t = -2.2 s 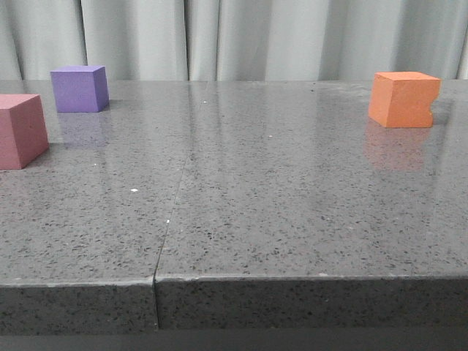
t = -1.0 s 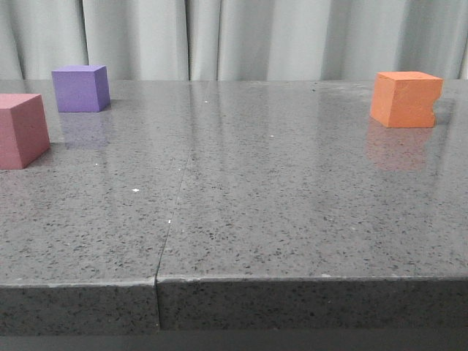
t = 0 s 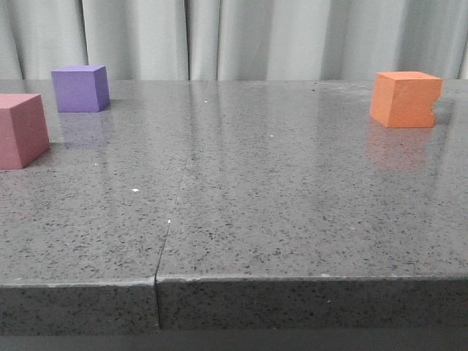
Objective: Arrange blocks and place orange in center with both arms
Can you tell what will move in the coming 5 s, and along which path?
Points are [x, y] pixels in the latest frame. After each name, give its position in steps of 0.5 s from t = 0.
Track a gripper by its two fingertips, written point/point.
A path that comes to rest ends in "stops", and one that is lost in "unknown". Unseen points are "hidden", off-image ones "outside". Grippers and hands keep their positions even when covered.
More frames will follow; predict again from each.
orange block: [405, 99] [405, 99] [405, 99] [405, 99] [405, 99] [401, 96] [380, 86] [300, 67] [248, 101] [247, 104] [246, 107]
right gripper: outside [457, 10]/[467, 13] [413, 30]/[465, 33] [391, 67]/[451, 70] [381, 100]/[437, 103] [378, 98]/[431, 101] [357, 87]/[408, 91] [273, 67]/[324, 74] [220, 101]/[274, 109] [216, 103]/[277, 112] [211, 105]/[280, 116]

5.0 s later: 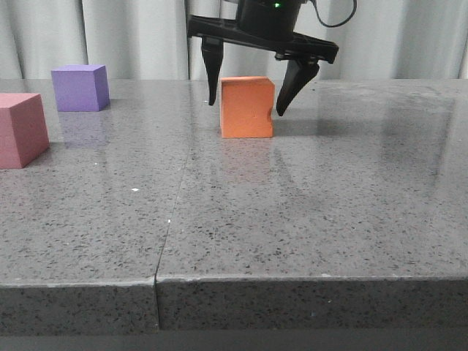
right gripper: [211, 105]/[280, 116] [208, 22]/[282, 42] outside outside [426, 7]/[437, 7] outside outside outside outside outside outside

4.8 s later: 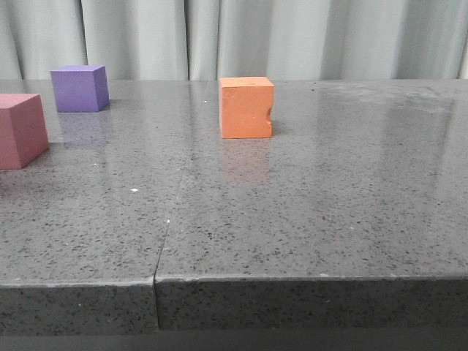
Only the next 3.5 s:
left gripper: outside outside [108, 8]/[111, 0] [173, 44]/[172, 33] [237, 82]/[230, 67] [257, 111]/[247, 90] [256, 133]/[247, 107] [253, 128]/[247, 108]

